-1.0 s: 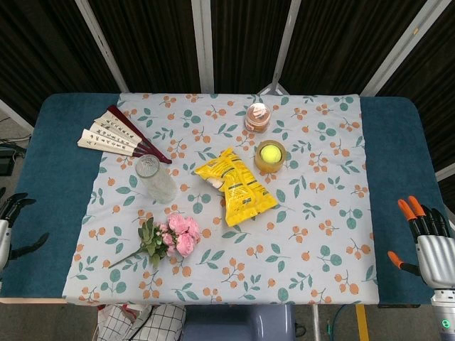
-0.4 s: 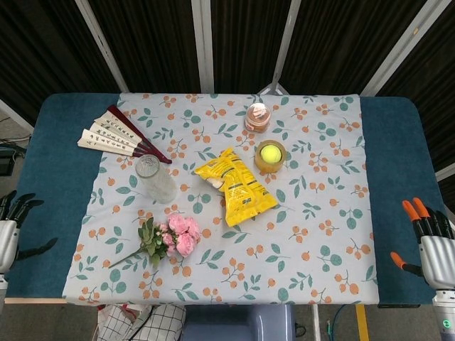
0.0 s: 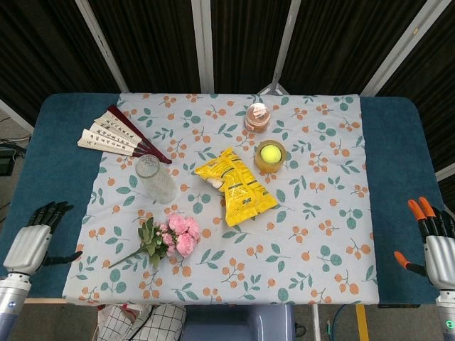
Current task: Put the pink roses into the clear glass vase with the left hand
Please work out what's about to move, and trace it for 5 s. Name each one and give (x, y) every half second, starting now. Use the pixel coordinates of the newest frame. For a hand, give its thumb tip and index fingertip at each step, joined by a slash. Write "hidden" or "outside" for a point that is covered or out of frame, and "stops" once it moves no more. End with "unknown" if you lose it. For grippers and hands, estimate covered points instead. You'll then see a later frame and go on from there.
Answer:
pink rose bouquet: (166, 238) (166, 238) (166, 238) (168, 236) (170, 231) (171, 224) (188, 232) (208, 230) (194, 210) (162, 200) (142, 157)
left robot hand: (81, 252)/(73, 207) (131, 267)/(128, 221) (161, 261)/(155, 217) (165, 256)/(158, 215) (166, 251)/(163, 217) (168, 246)/(164, 217) (182, 254)/(184, 224) (198, 246)/(197, 217) (178, 227)/(178, 192) (138, 217)/(134, 186) (123, 181)/(115, 153)

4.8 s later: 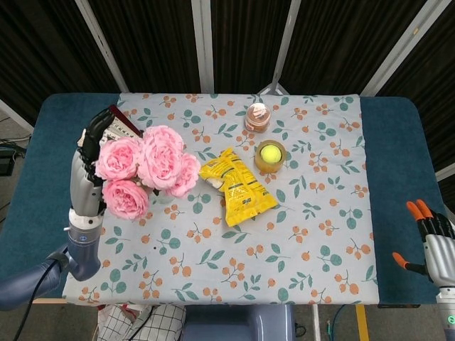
pink rose bouquet: (144, 170) (138, 138) (153, 136) (168, 133) (179, 132) (179, 133) (168, 134) (173, 136) (159, 133) (165, 145) (173, 163)
left robot hand: (124, 189)/(117, 162) (121, 169)/(114, 139) (136, 166)/(130, 138) (153, 160)/(148, 135) (166, 158)/(160, 133) (169, 160)/(161, 134) (157, 162)/(149, 136) (161, 162)/(154, 137) (149, 161)/(138, 119) (143, 171)/(132, 128) (132, 184)/(120, 141)

